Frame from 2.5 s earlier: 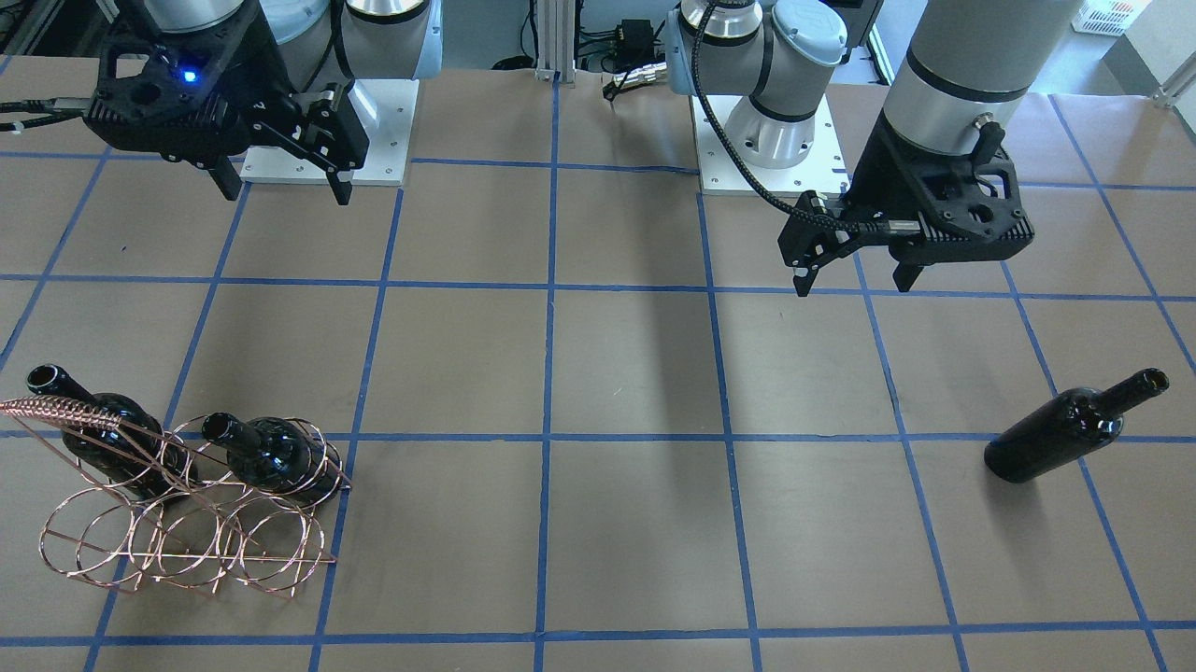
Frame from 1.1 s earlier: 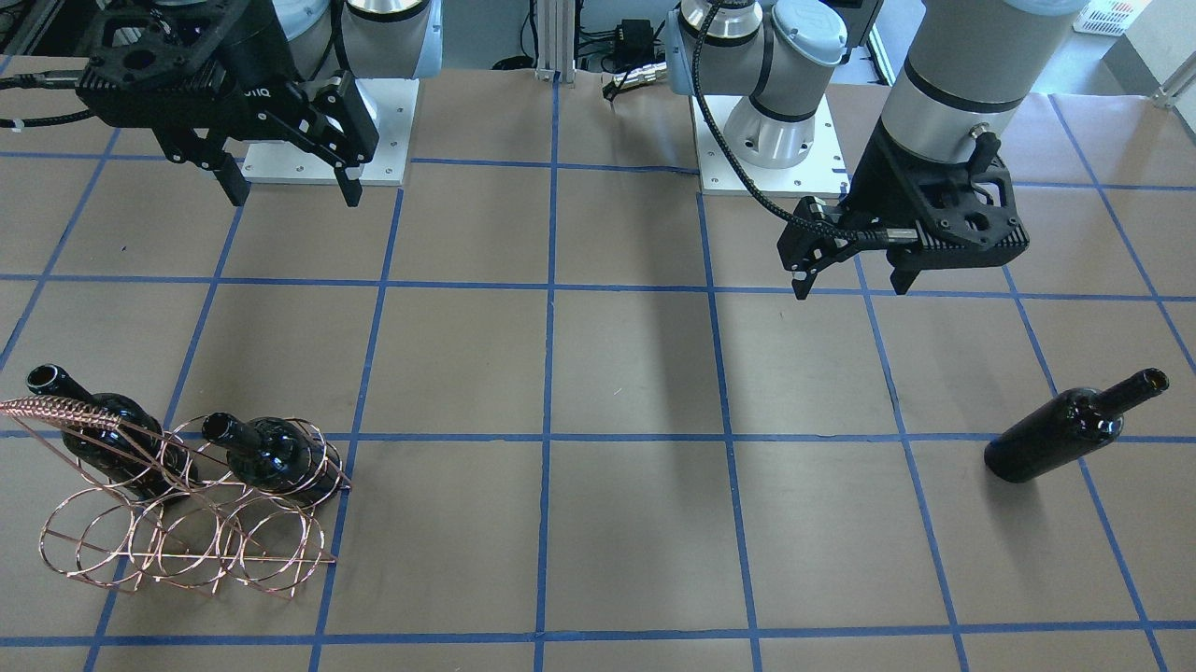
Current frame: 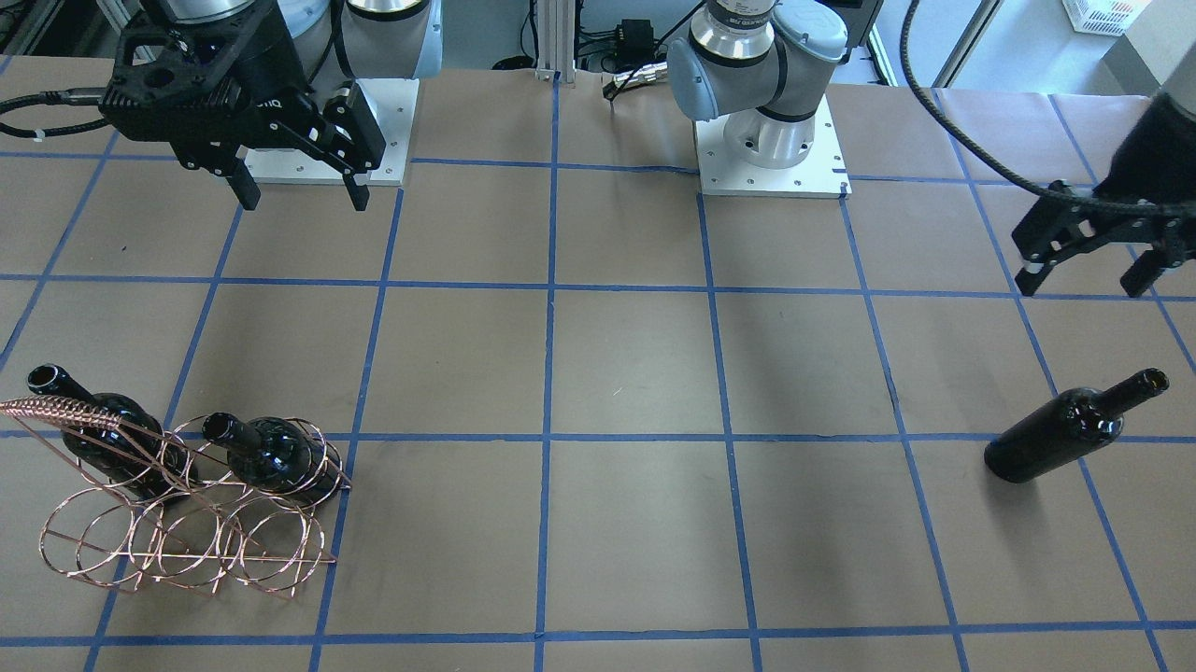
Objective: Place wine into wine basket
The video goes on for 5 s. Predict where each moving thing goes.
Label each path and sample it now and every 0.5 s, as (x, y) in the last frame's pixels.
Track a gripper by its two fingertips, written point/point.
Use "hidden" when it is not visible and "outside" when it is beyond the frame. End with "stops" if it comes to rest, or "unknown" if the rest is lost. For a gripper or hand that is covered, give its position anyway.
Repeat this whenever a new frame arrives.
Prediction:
dark wine bottle: (1065, 429) (1065, 429) (1065, 429) (1065, 429) (1065, 429) (1064, 429) (1062, 428) (1059, 428) (1055, 424) (998, 419) (902, 413)
robot's left gripper: (1118, 291)/(1020, 290) outside/(1126, 294) outside/(1132, 329) (1183, 374)/(1117, 364) (1173, 388)/(1113, 383) (1171, 401)/(1118, 397) (1151, 401)/(1117, 399) (1139, 399)/(1116, 398) (1138, 392)/(1113, 391) (1094, 386)/(1067, 385) (980, 368)/(950, 368)

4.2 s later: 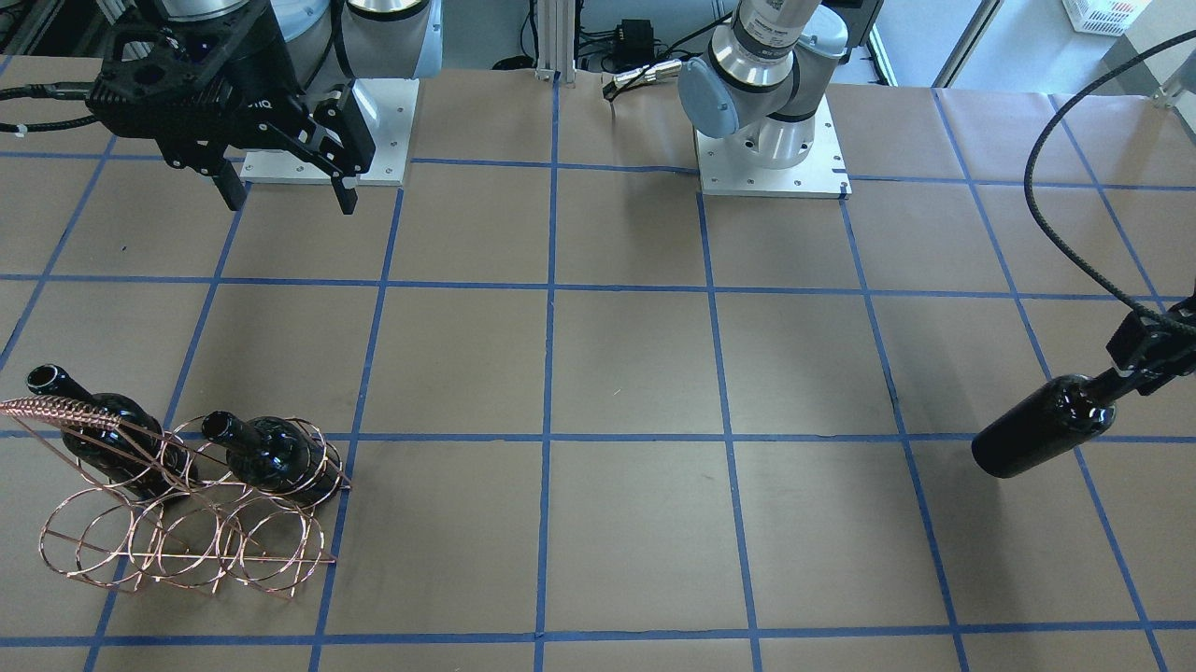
dark wine bottle: (1054, 422) (957, 416) (861, 402) (766, 367) (710, 345) (678, 329) (648, 315) (648, 313) (646, 308) (640, 300) (638, 295)
robot's left gripper: (1133, 389)/(1106, 387) (1050, 382)/(1021, 382) (932, 354)/(903, 354) (819, 319)/(789, 318) (735, 303)/(707, 304) (690, 291)/(664, 292) (684, 287)/(657, 288) (682, 285)/(656, 286) (694, 268)/(648, 270) (716, 251)/(642, 255) (779, 253)/(698, 262)

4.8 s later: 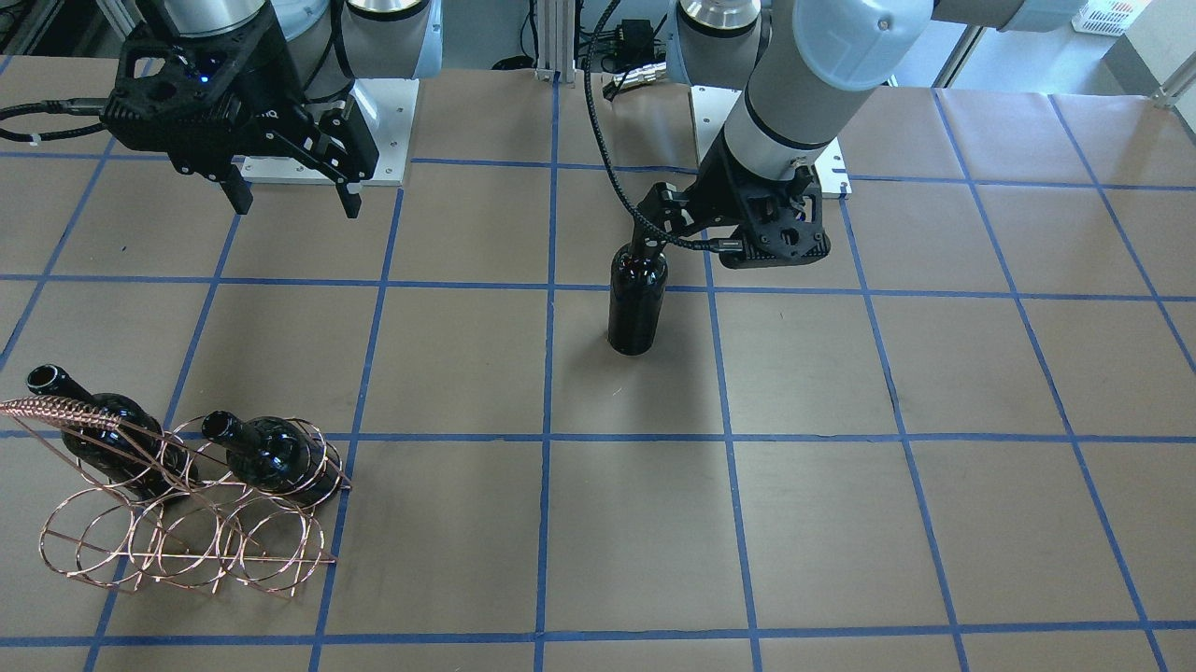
dark wine bottle: (637, 295) (638, 295) (639, 295) (639, 295) (639, 295) (639, 295) (639, 295) (639, 295) (640, 295) (638, 295) (501, 299)
robot's left gripper: (732, 248)/(656, 253) (855, 259)/(771, 267) (963, 251)/(870, 256) (976, 243)/(881, 247) (972, 241)/(877, 245) (963, 246)/(869, 249) stops
robot's right gripper: (349, 214)/(246, 209) (352, 213)/(249, 207) (443, 227)/(344, 221) (591, 240)/(500, 230) (670, 243)/(586, 234) (680, 250)/(603, 241) (677, 252)/(615, 247) (668, 255)/(626, 251) (665, 250)/(638, 249) (650, 244)/(622, 243) (543, 228)/(511, 228)

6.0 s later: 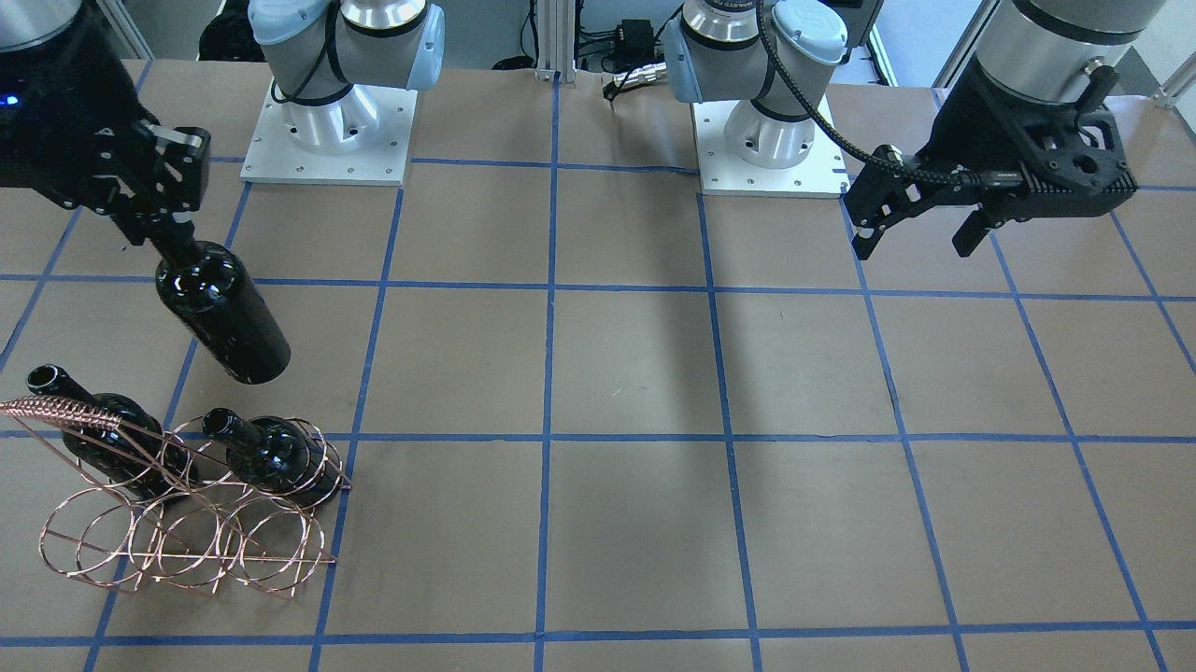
dark wine bottle: (217, 306) (183, 344) (149, 383) (152, 410) (166, 427) (181, 442) stops
robot's left gripper: (954, 250)/(862, 253) (956, 247)/(864, 251) (958, 229)/(864, 233) (956, 224)/(862, 227) (953, 225)/(859, 228) stops
robot's right gripper: (181, 235)/(140, 234) (96, 279)/(51, 278) (71, 332)/(26, 332) (89, 359)/(47, 361) (106, 391)/(66, 394) (133, 417)/(95, 421) (147, 432)/(110, 437) (148, 414)/(95, 421) (162, 294)/(45, 306) (260, 187)/(149, 198) (345, 172)/(243, 181)

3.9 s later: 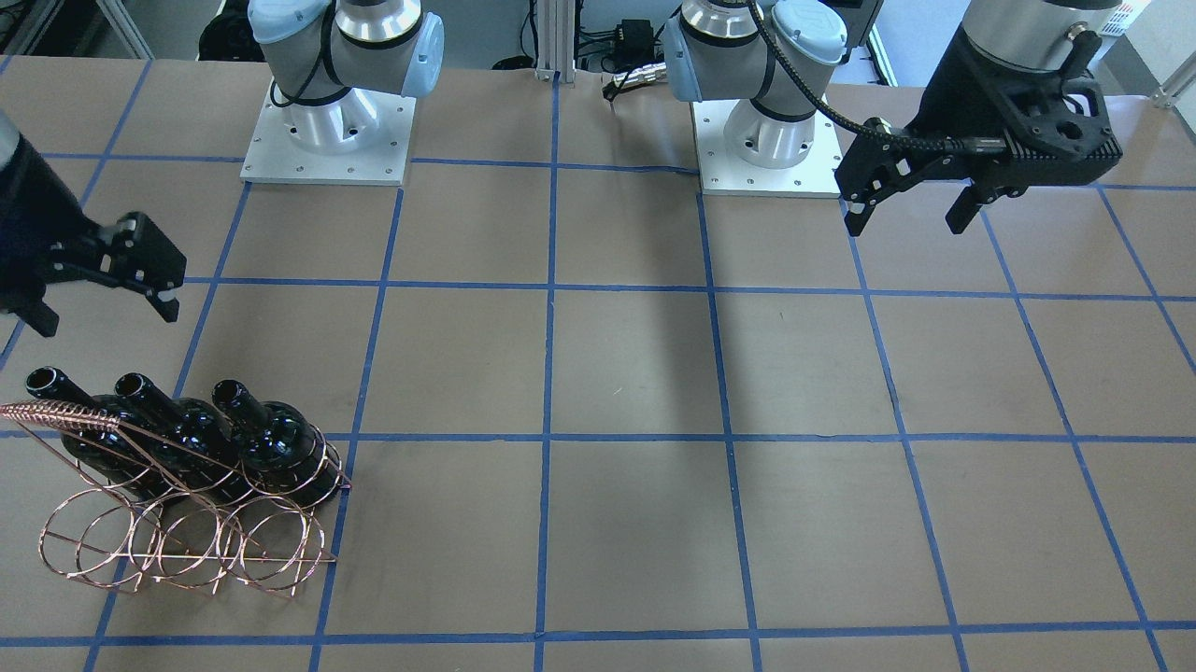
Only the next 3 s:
robot's right gripper: (161, 317)/(46, 329) (239, 194)/(125, 206) (341, 173)/(239, 182) (327, 153)/(214, 161) (322, 144)/(207, 151) (328, 150)/(217, 155) (331, 152)/(221, 158)

